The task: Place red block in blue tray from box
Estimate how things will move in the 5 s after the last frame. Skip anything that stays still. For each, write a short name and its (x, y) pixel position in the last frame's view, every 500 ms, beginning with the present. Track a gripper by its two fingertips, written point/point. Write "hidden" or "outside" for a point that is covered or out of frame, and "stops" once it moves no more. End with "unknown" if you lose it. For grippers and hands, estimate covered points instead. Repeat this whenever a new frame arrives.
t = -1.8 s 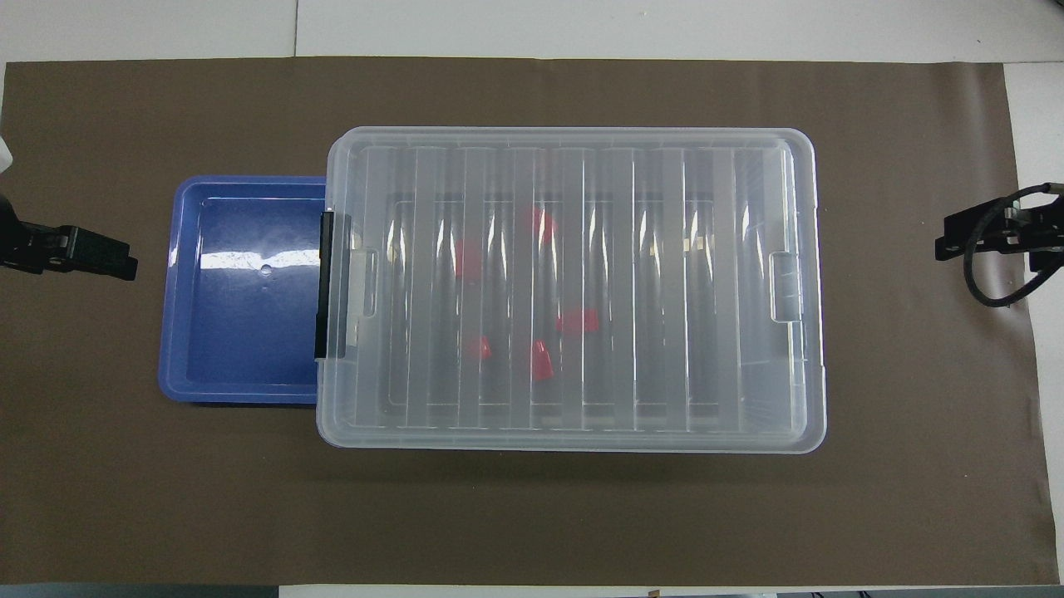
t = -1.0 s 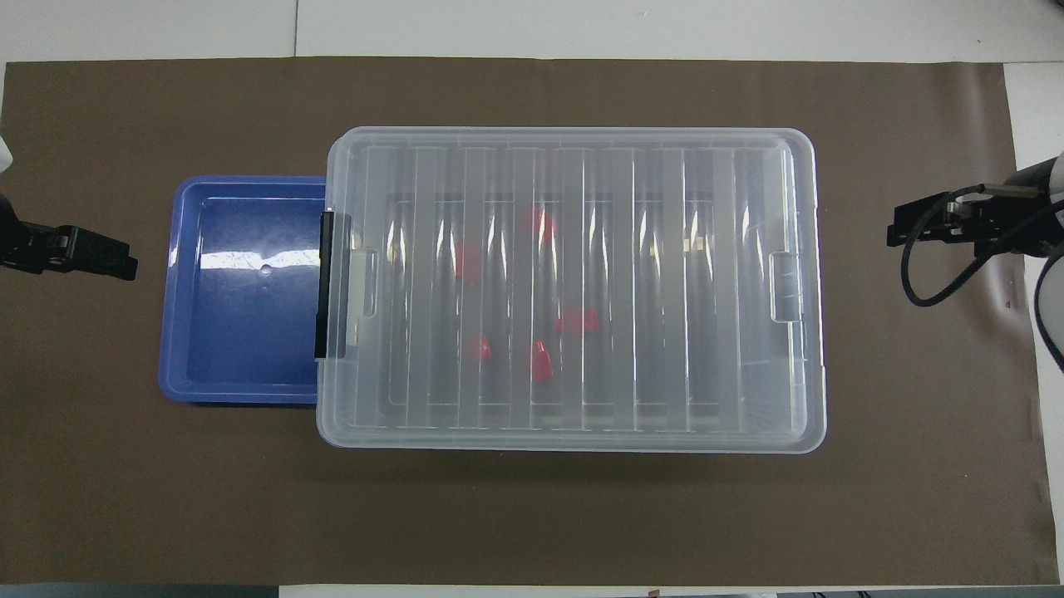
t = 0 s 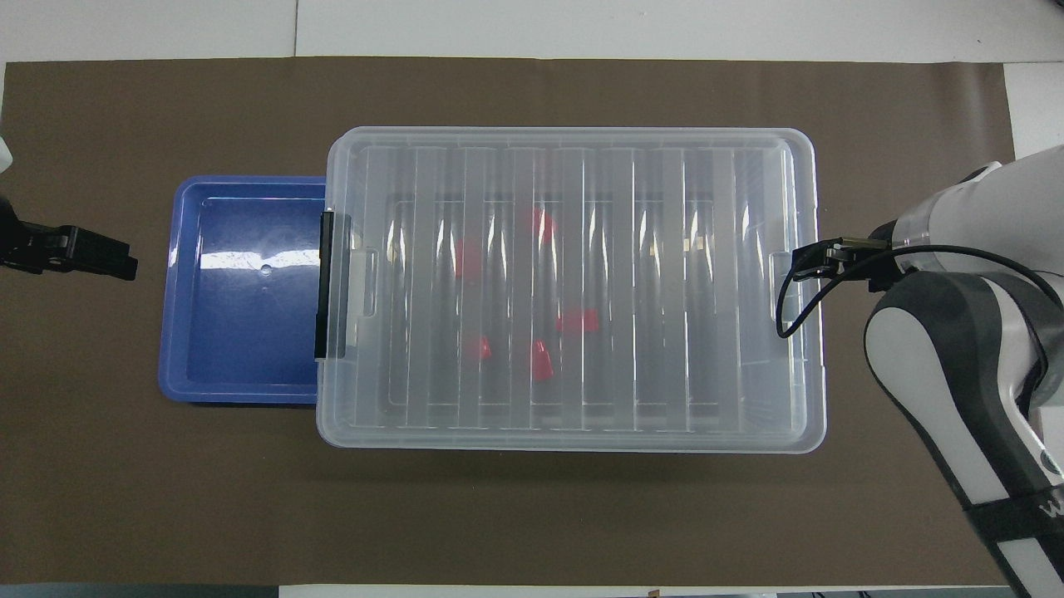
clear plastic lid: (572, 287) (602, 289) (644, 288) (687, 288) (716, 289) (741, 289) (757, 287) (770, 287) stops
robot's left gripper: (123, 267)/(38, 263) (123, 267)/(38, 263) (123, 267)/(38, 263) (127, 267)/(42, 262) (186, 251)/(101, 239) (341, 259)/(261, 251) (453, 258)/(384, 256) (473, 254)/(412, 253) (487, 259)/(429, 258) (476, 260)/(454, 261) (448, 237)/(425, 239)
robot's right gripper: (870, 281)/(802, 272) (900, 281)/(832, 277) (952, 270)/(885, 272) (983, 269)/(916, 272) (1018, 268)/(951, 275) (1043, 263)/(972, 273) (1060, 261)/(988, 272) outside/(998, 273) outside/(1004, 274) outside/(988, 256) (991, 262)/(906, 263)

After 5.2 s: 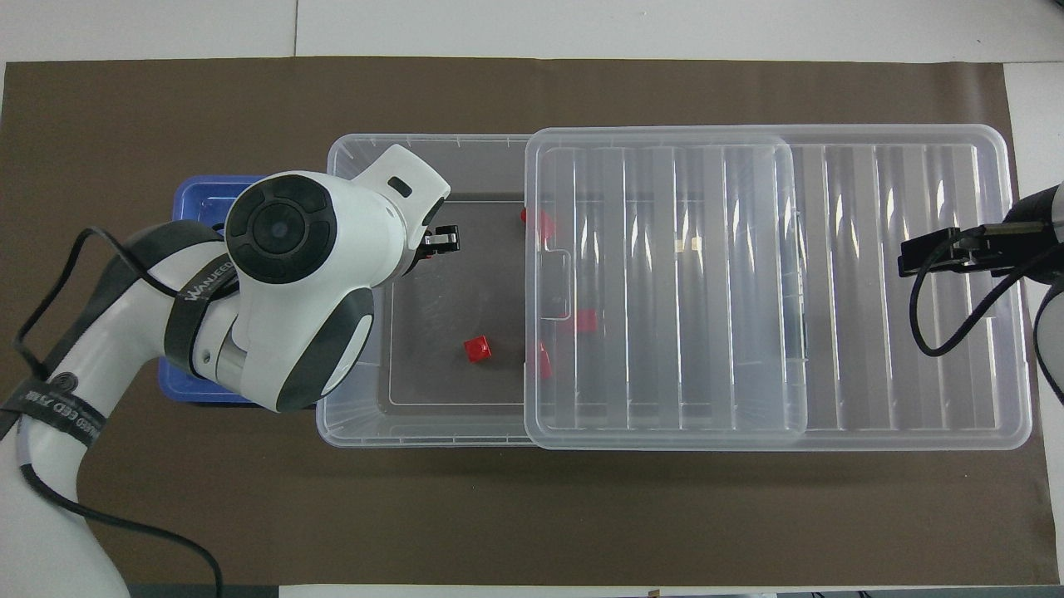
clear plastic lid: (775, 287) (775, 287) (775, 287) (775, 287) (774, 287) (757, 287) (708, 284) (650, 286) (600, 286) (572, 288) (562, 289)
red block: hidden (310, 251) (254, 256) (251, 263) stops
robot's left gripper: (427, 239)/(403, 242) (320, 257)/(294, 258) (264, 262)/(240, 262) (259, 270)/(237, 270) (260, 272)/(240, 273) (275, 270)/(238, 272) (262, 249)/(196, 249) (222, 233)/(143, 230) (159, 240)/(70, 234) (140, 247)/(54, 241) (125, 252)/(39, 247)
robot's right gripper: (991, 265)/(907, 265) (995, 267)/(911, 266) (1019, 269)/(984, 273) (1047, 269)/(1046, 269) (1032, 273)/(1031, 273) (1000, 268)/(999, 268) (954, 263)/(953, 263) (897, 258)/(896, 258) (843, 259)/(842, 259) (816, 262)/(815, 262) (863, 264)/(835, 261)

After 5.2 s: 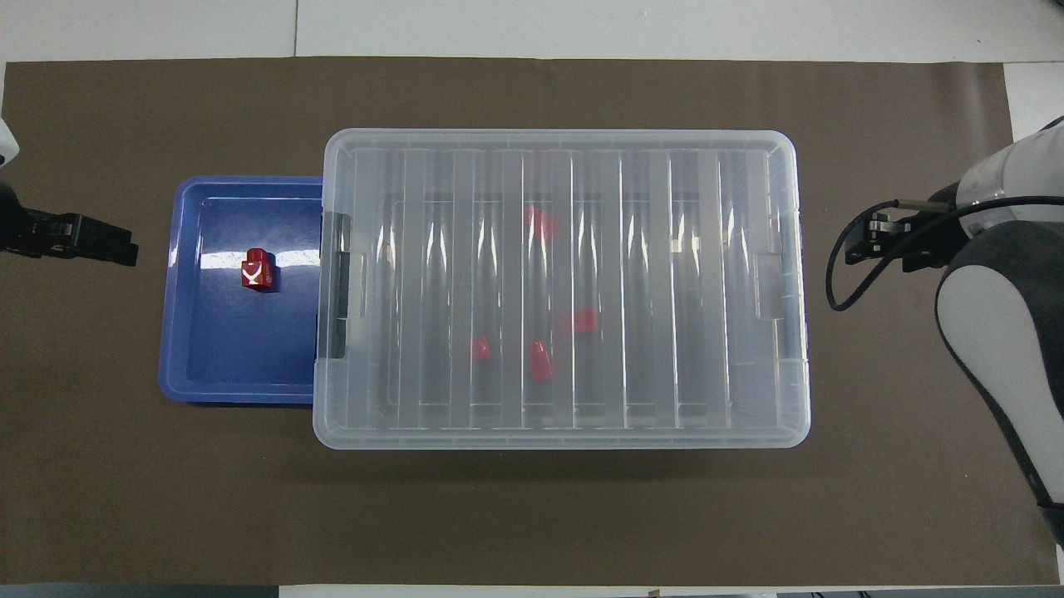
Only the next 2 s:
robot's right gripper: (904, 261)/(855, 254) (1060, 275)/(974, 264) outside/(981, 260) (1050, 273)/(962, 268) (1055, 276)/(967, 271)

